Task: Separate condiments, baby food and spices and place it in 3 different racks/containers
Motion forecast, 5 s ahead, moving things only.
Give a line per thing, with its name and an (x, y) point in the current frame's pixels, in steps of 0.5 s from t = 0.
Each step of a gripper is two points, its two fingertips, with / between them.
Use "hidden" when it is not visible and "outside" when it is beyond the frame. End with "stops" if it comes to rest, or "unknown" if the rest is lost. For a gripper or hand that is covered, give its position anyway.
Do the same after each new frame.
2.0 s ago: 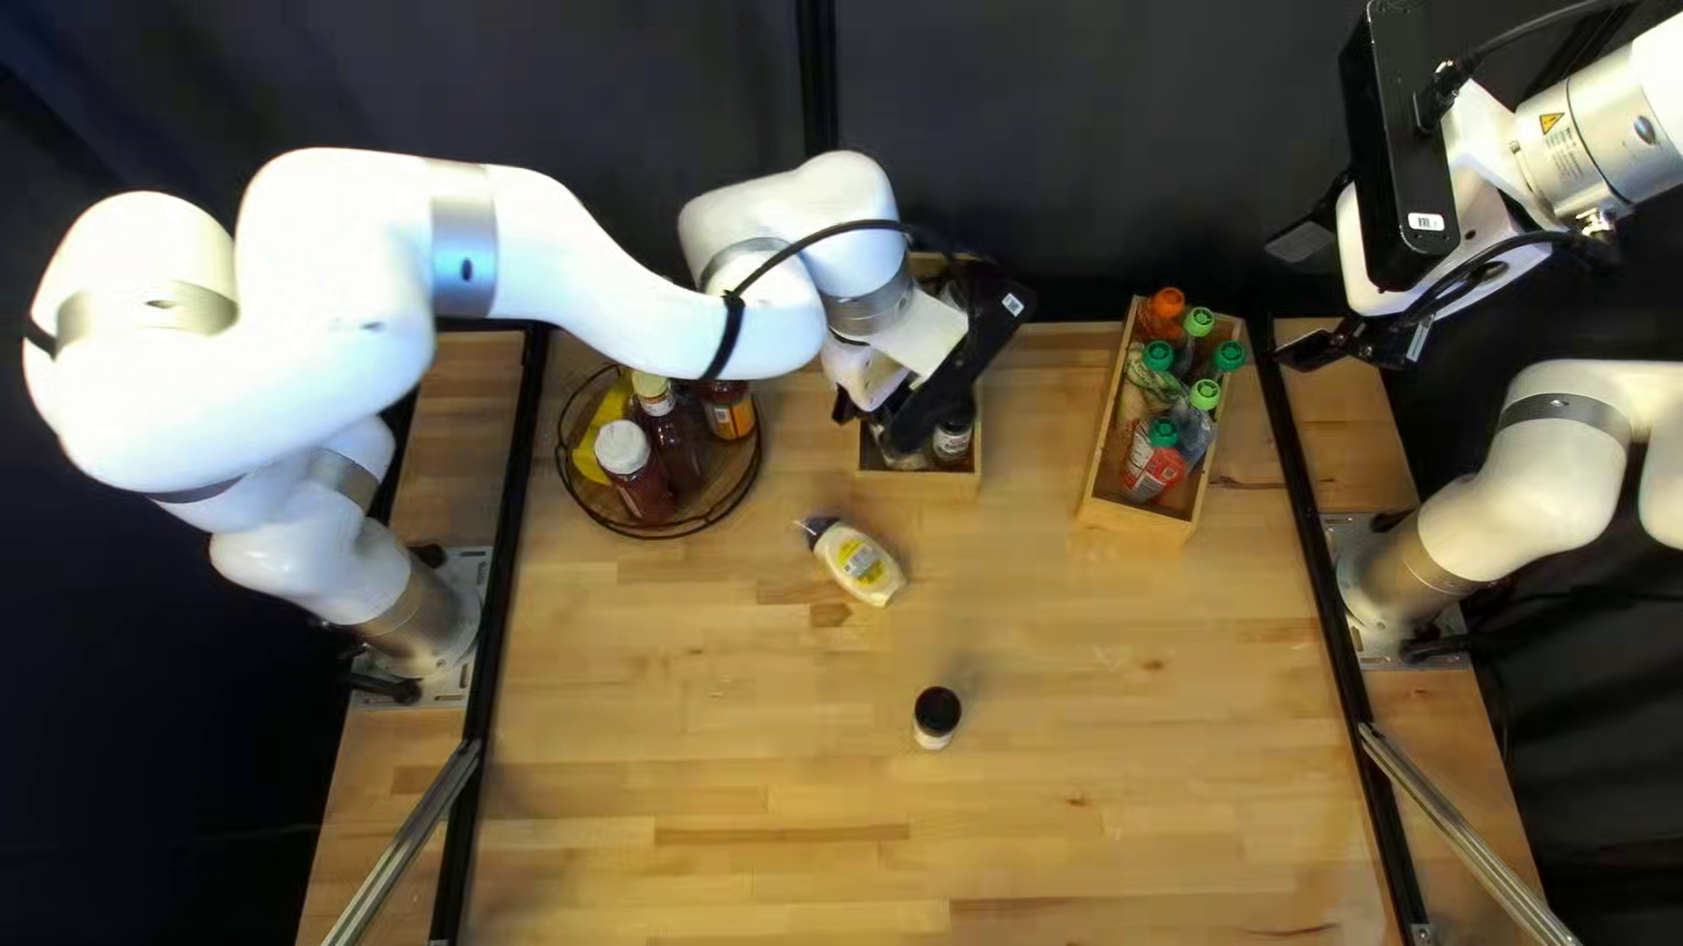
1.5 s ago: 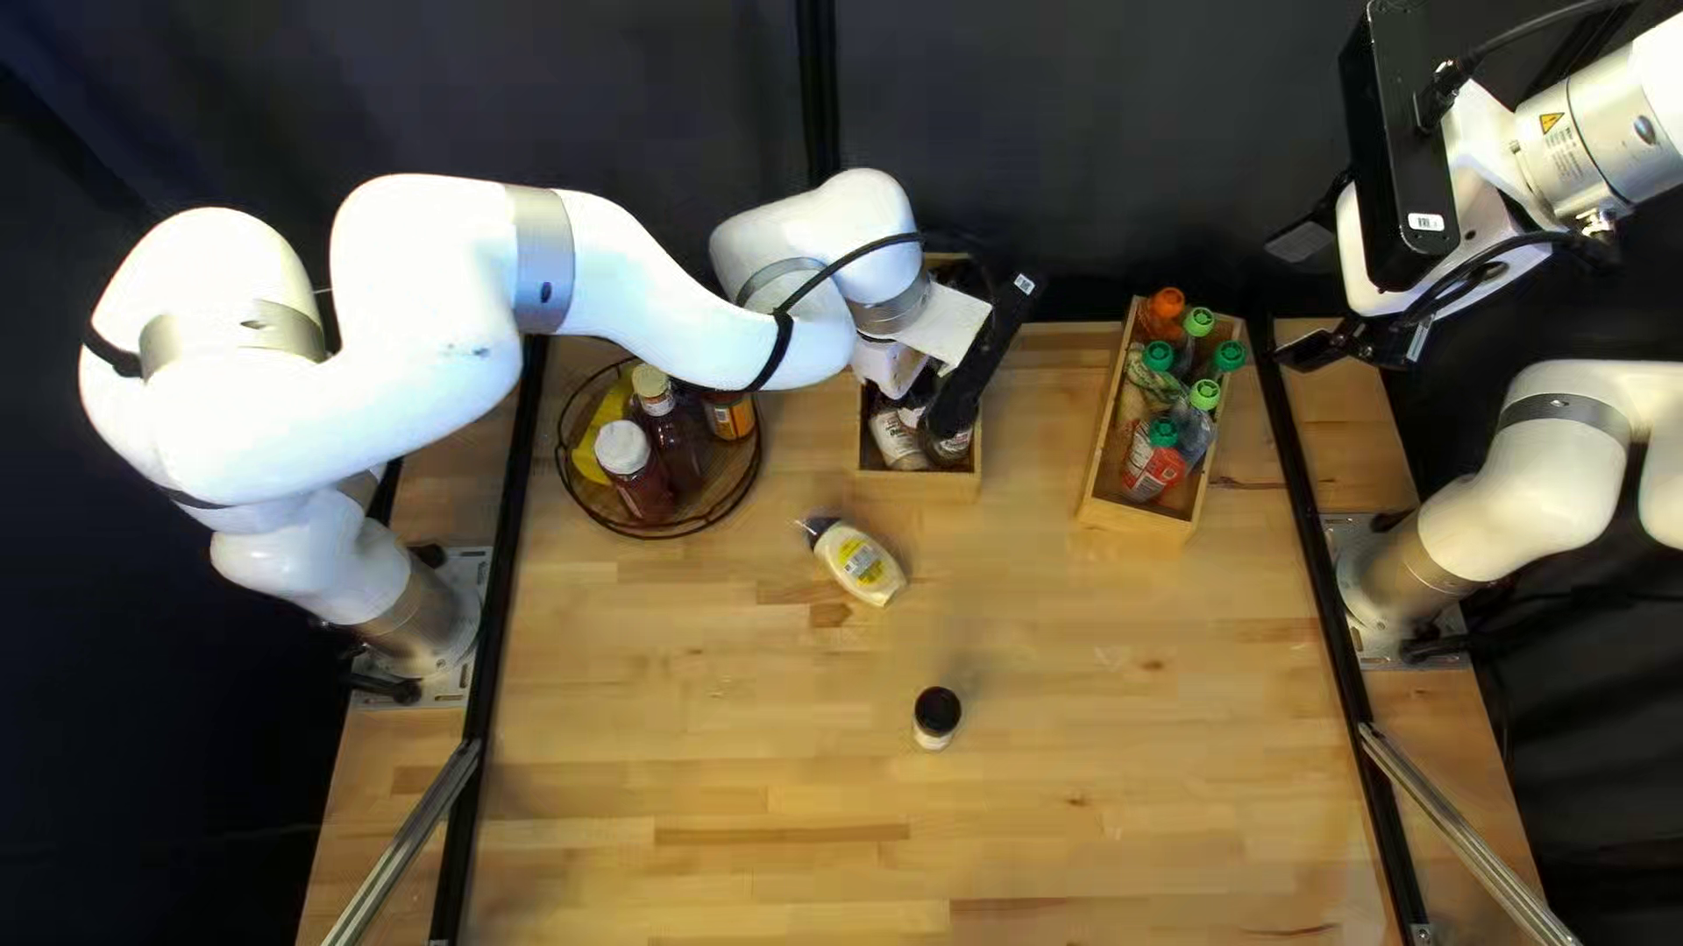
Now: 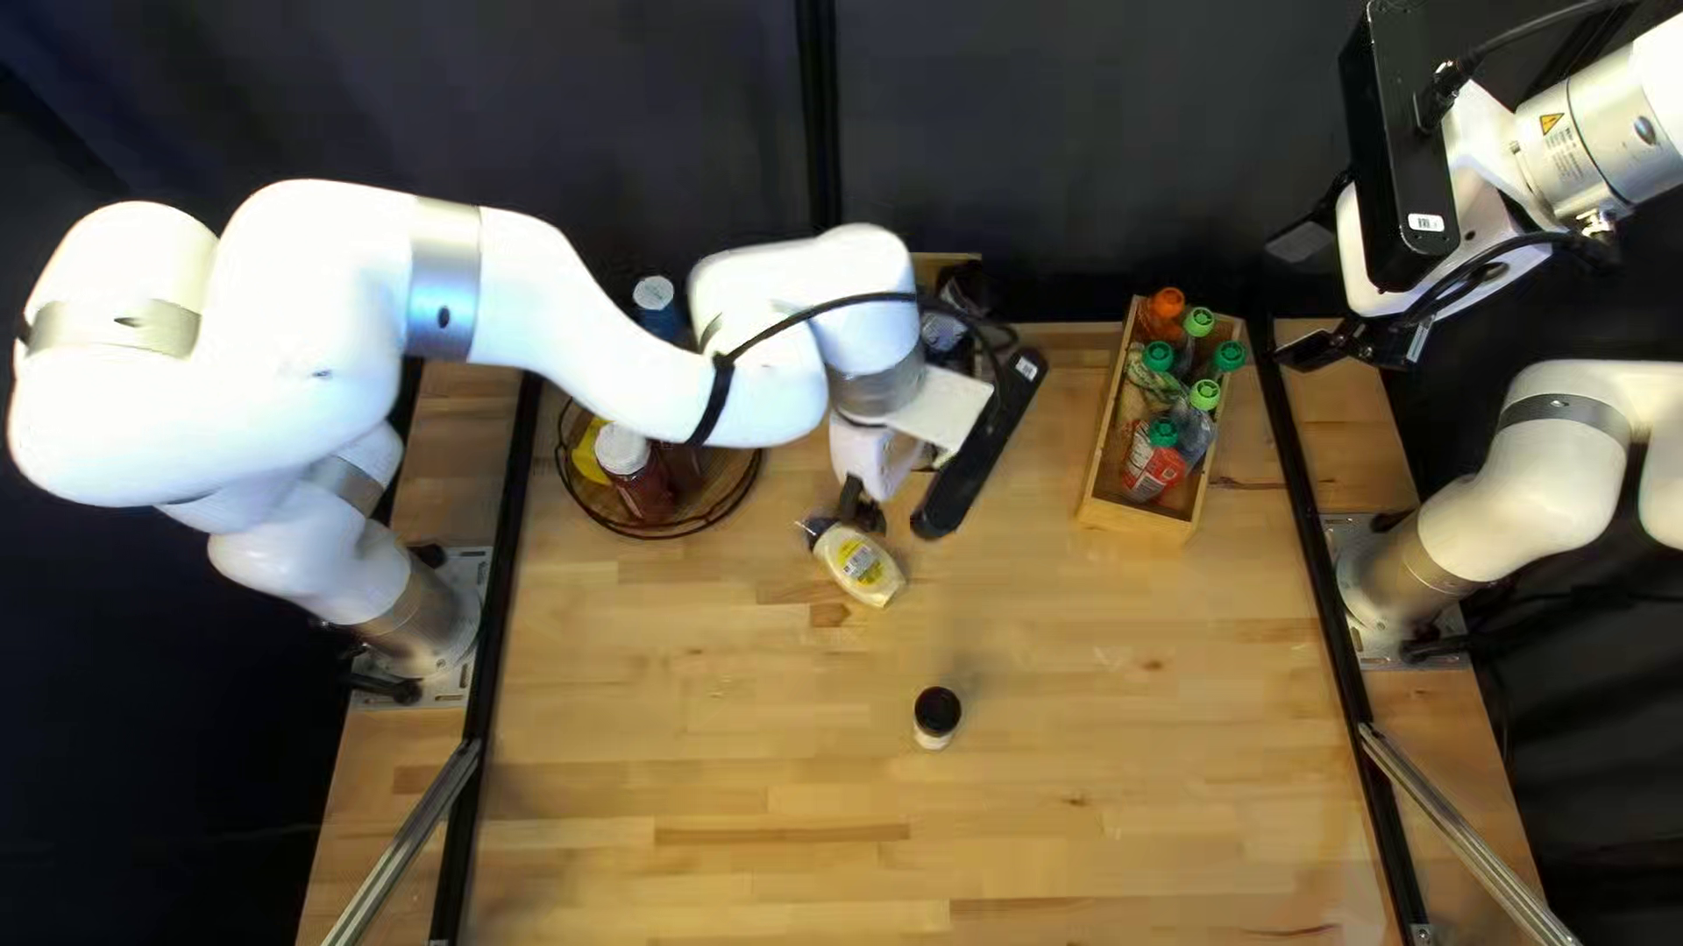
black-lidded spice jar: (936, 717) (936, 717) hidden hidden hidden (870, 420) (876, 377) (884, 356) (840, 397) (801, 461) hidden
left gripper: (847, 531)/(905, 473) (905, 697)/(919, 610) (953, 785)/(935, 679) (961, 779)/(939, 683) (939, 654)/(913, 582) (901, 442)/(867, 401) (901, 384)/(865, 350) (926, 361)/(878, 324) (935, 383)/(870, 321) (881, 458)/(854, 376) (828, 568)/(856, 485)

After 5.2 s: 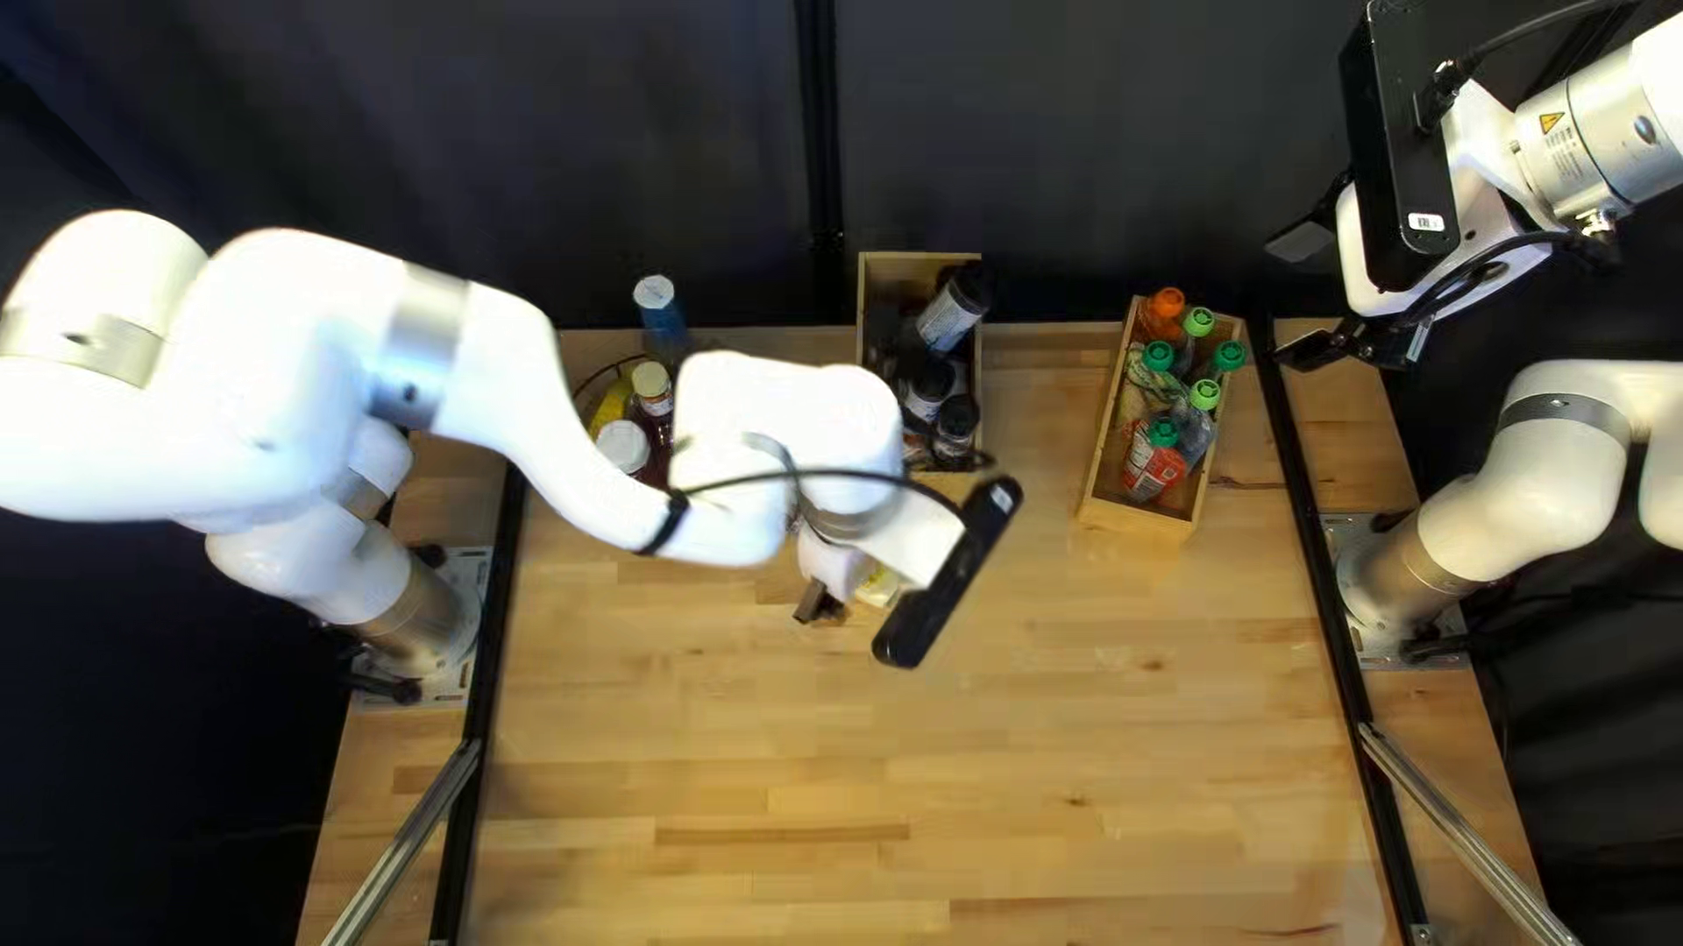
mayonnaise squeeze bottle: (855, 560) (855, 560) (855, 560) (855, 560) (855, 560) (878, 646) (893, 752) (913, 899) (903, 934) (914, 922) (919, 922)
left gripper: (807, 623)/(863, 547) (825, 623)/(880, 542) (836, 618)/(891, 536) (836, 619)/(886, 539) (839, 620)/(883, 553) (843, 631)/(888, 573) (831, 655)/(873, 590) (817, 690)/(854, 608) (769, 867)/(811, 778) (805, 944)/(849, 890) (844, 944)/(888, 905)

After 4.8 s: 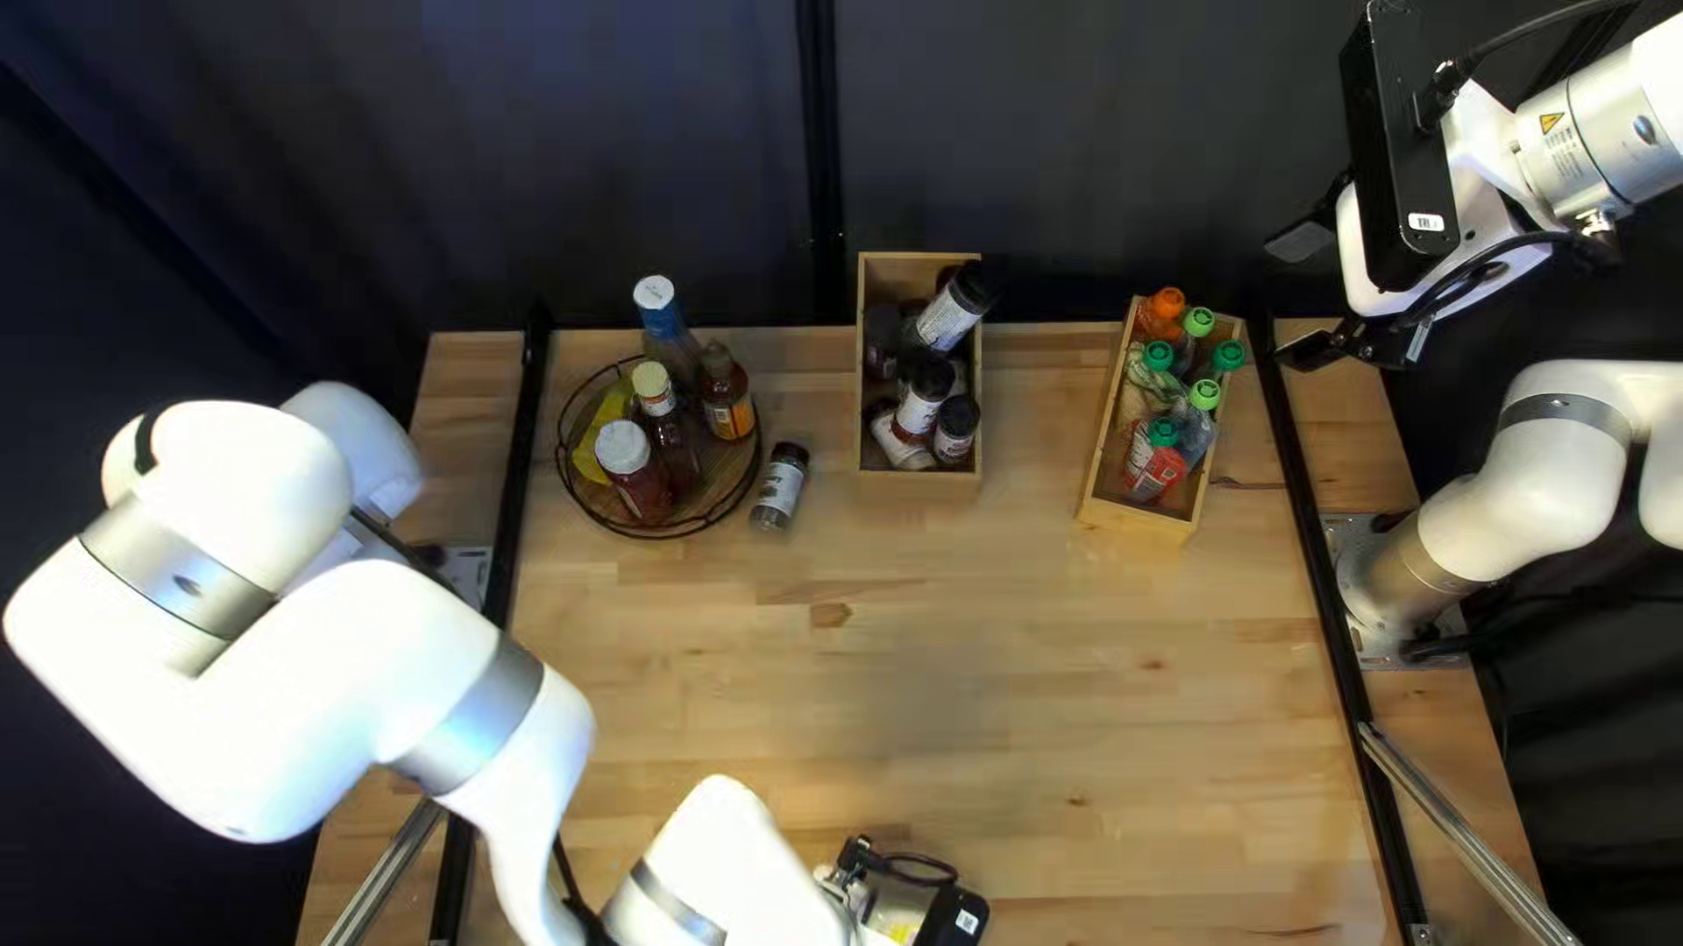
mayonnaise squeeze bottle: (910, 922) (928, 922) (930, 924) (926, 922) hidden hidden hidden hidden hidden (735, 596) (732, 472)
left gripper: (841, 944)/(886, 914) (847, 944)/(889, 896) (852, 944)/(887, 892) (860, 944)/(886, 894) (873, 944)/(886, 896) (890, 944)/(886, 896) (902, 944)/(886, 896) (888, 944)/(873, 889) (795, 911)/(781, 838) (715, 684)/(695, 615) (720, 533)/(685, 481)

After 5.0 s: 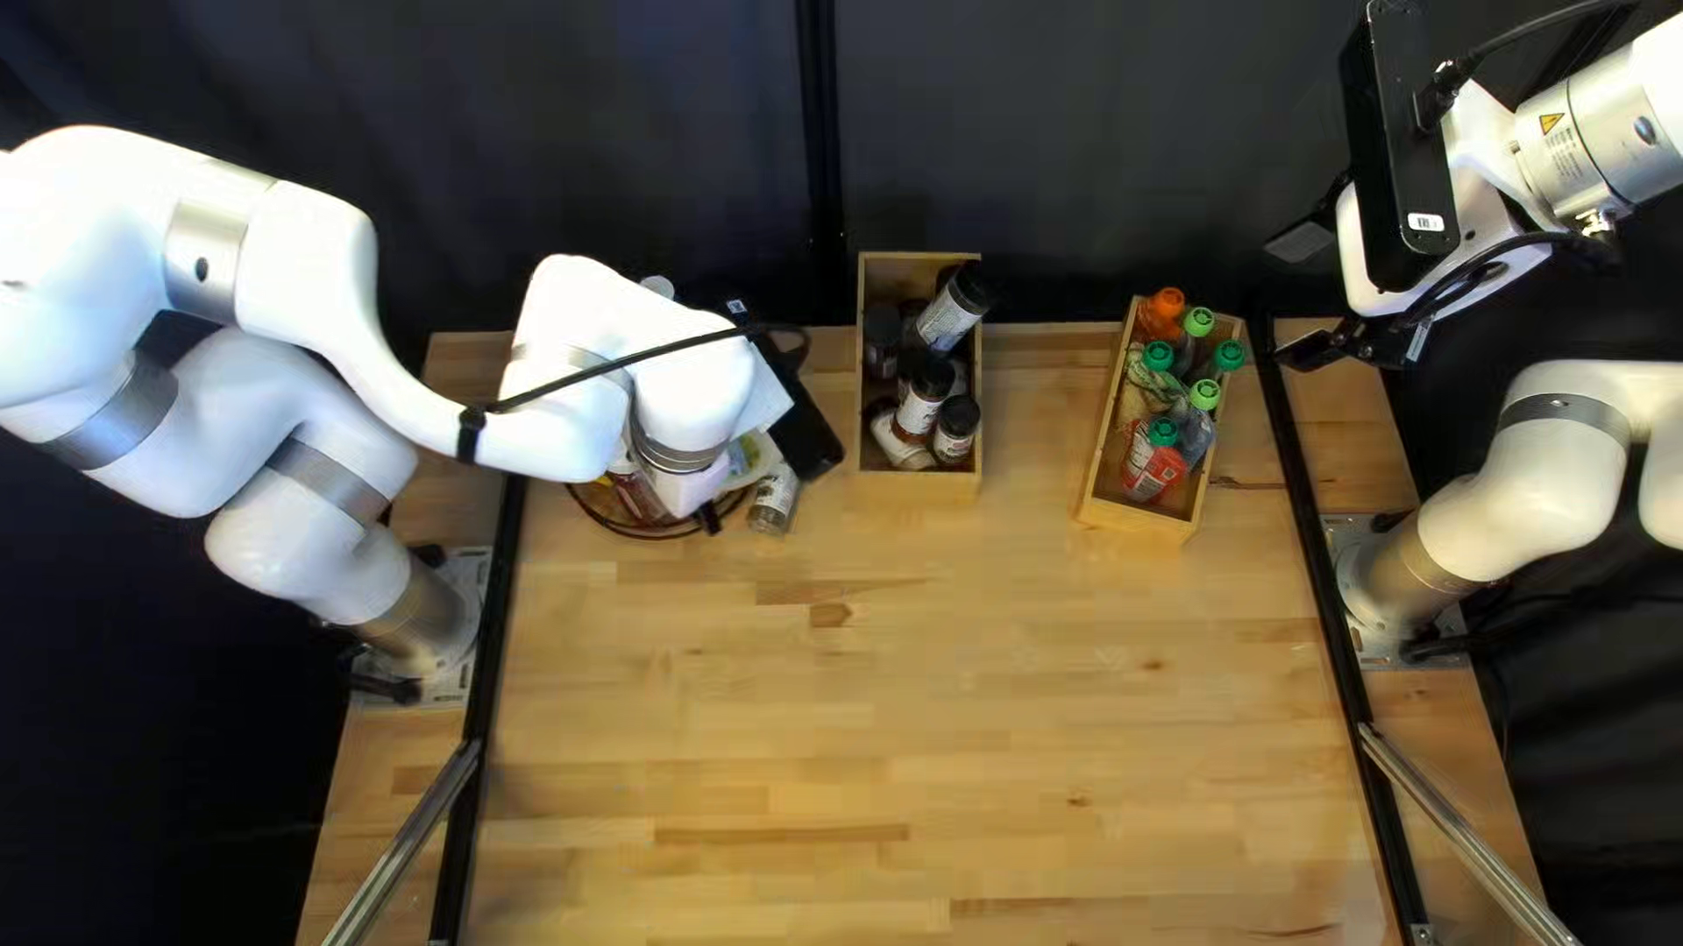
mayonnaise squeeze bottle: (728, 470) (768, 491) hidden hidden (716, 478) (708, 473) (713, 481) hidden hidden (713, 484) (713, 484)
left gripper: (715, 531)/(681, 478) (772, 556)/(727, 513) (816, 533)/(741, 518) (791, 499)/(707, 492) (777, 473)/(681, 475) (775, 465)/(667, 475) (794, 499)/(674, 496) (815, 589)/(735, 540) (766, 625)/(732, 541) (801, 510)/(750, 460) (820, 486)/(756, 446)

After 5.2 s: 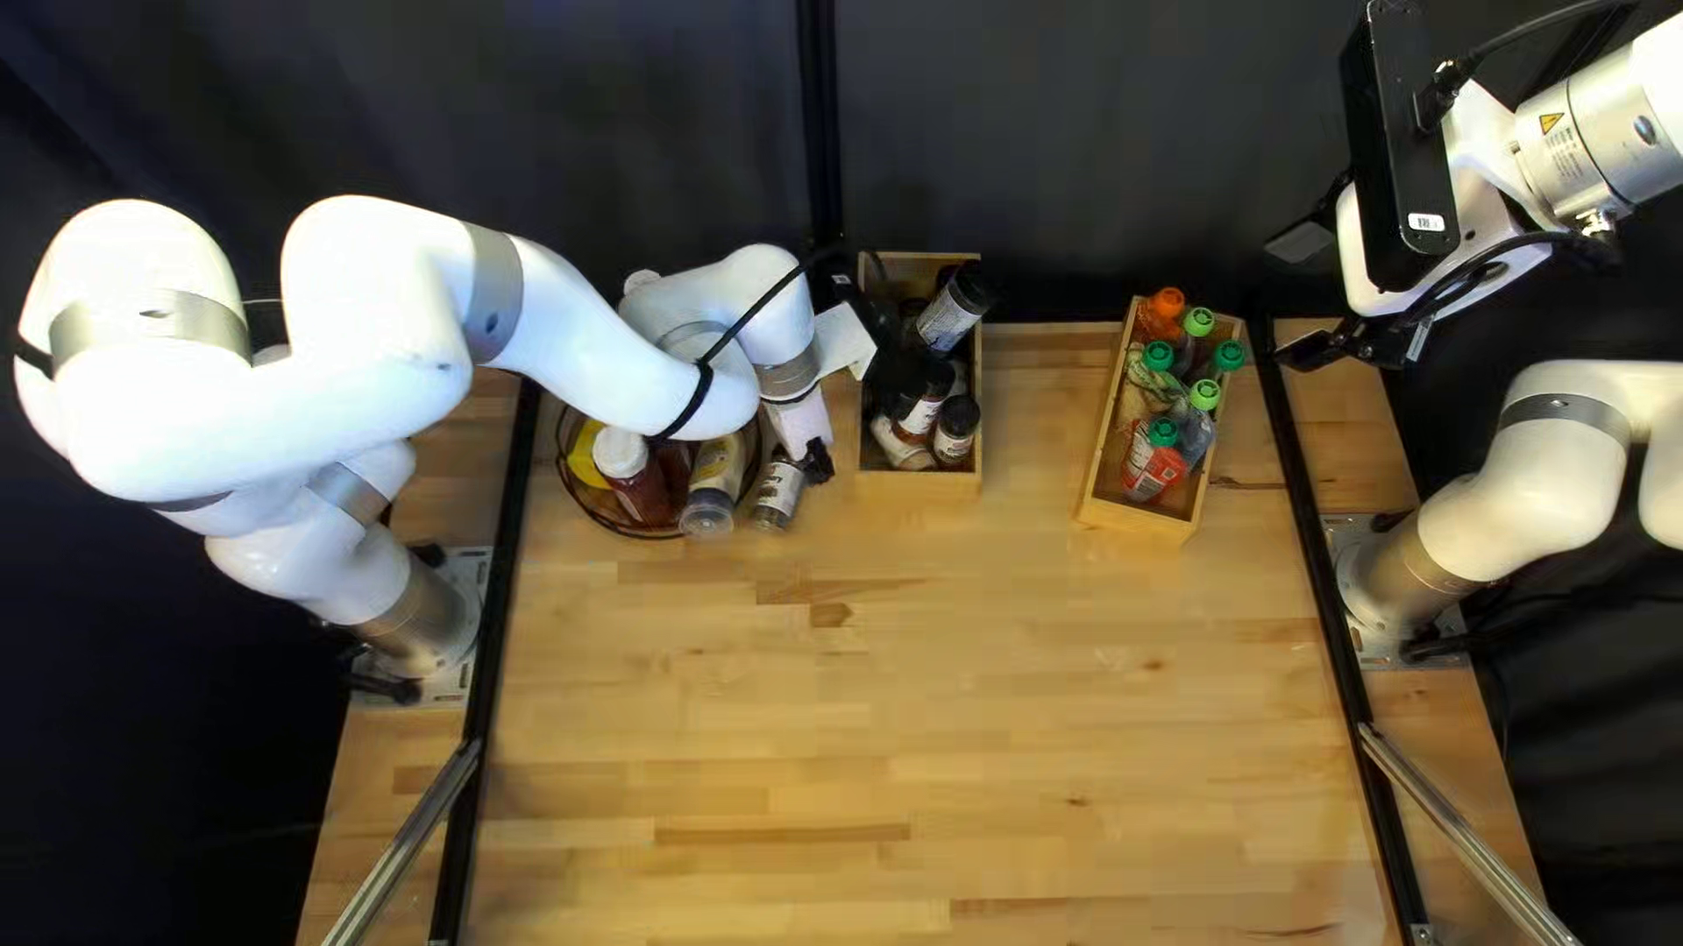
black-lidded spice jar: (781, 486) (784, 489) (781, 486) (781, 486) (781, 486) (781, 486) (781, 486) (781, 486) (786, 493) (809, 519) (799, 517)
left gripper: (826, 478)/(757, 441) (828, 491)/(760, 452) (826, 497)/(760, 455) (826, 483)/(759, 446) (826, 469)/(758, 437) (826, 455)/(757, 429) (827, 467)/(760, 441) (828, 480)/(762, 454) (826, 488)/(770, 462) (848, 484)/(803, 462) (859, 507)/(797, 470)

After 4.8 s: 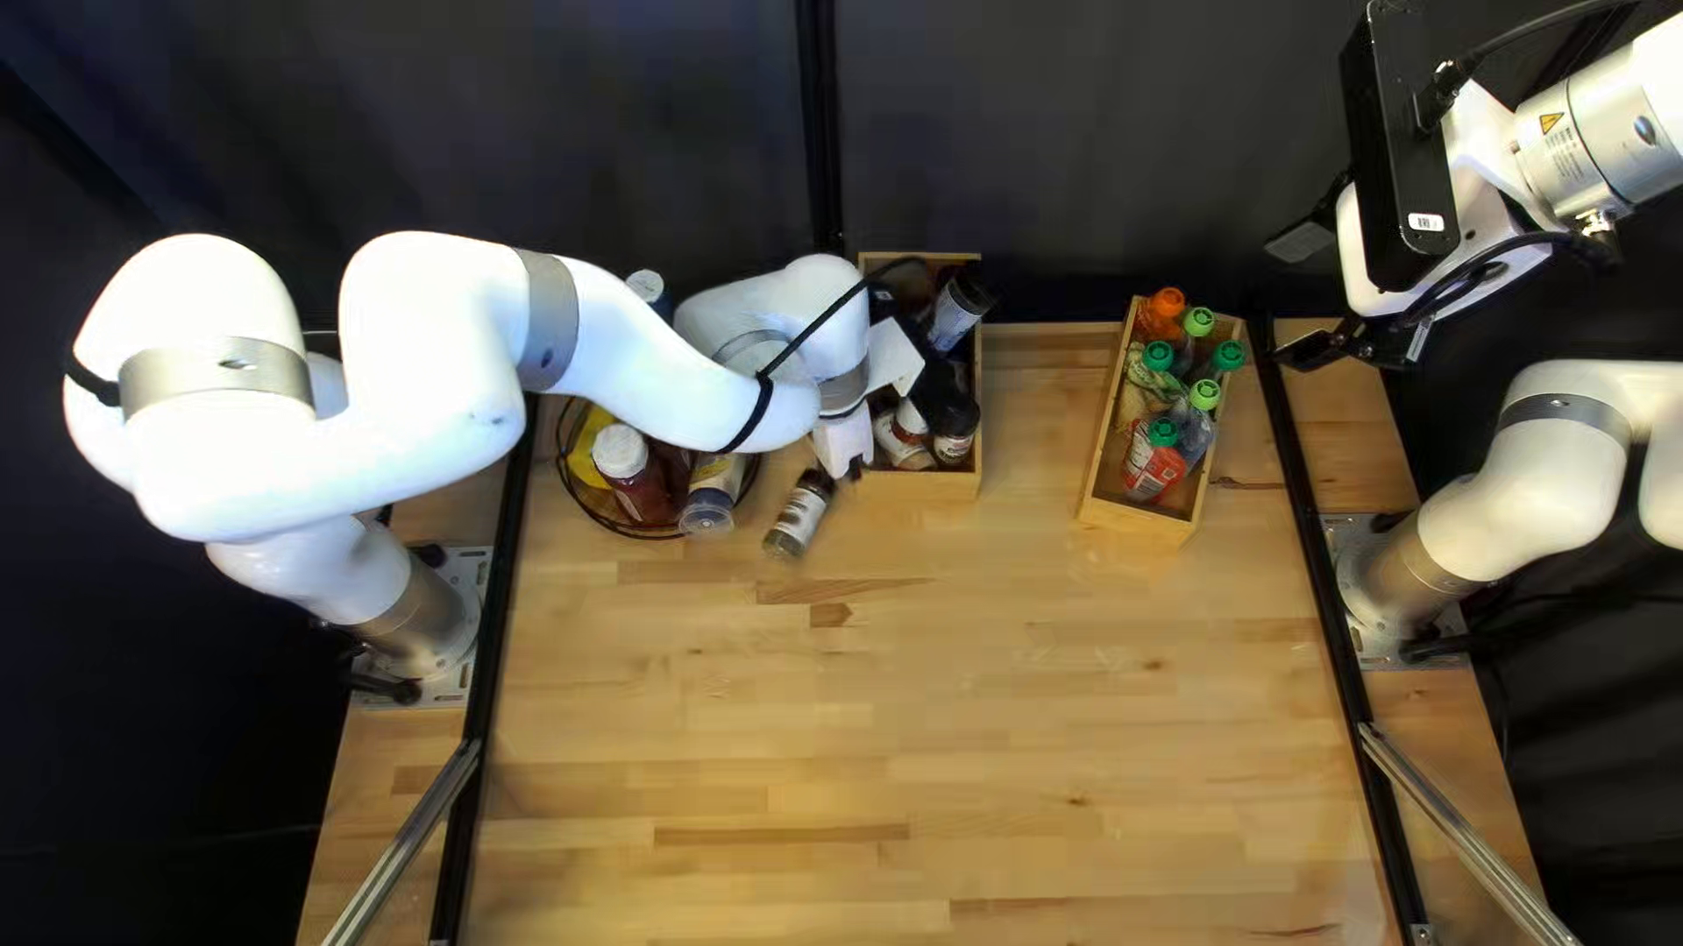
black-lidded spice jar: (799, 515) (799, 520) (797, 523) (809, 503) (821, 483) (833, 463) (848, 413) (861, 399) (875, 419) hidden hidden
left gripper: (857, 478)/(802, 455) (862, 549)/(789, 492) (849, 544)/(789, 497) (863, 515)/(809, 472) (877, 487)/(829, 446) (891, 458)/(849, 421) (891, 399)/(842, 377) (899, 379)/(843, 365) (913, 397)/(851, 385) (939, 482)/(874, 451) (899, 567)/(861, 497)

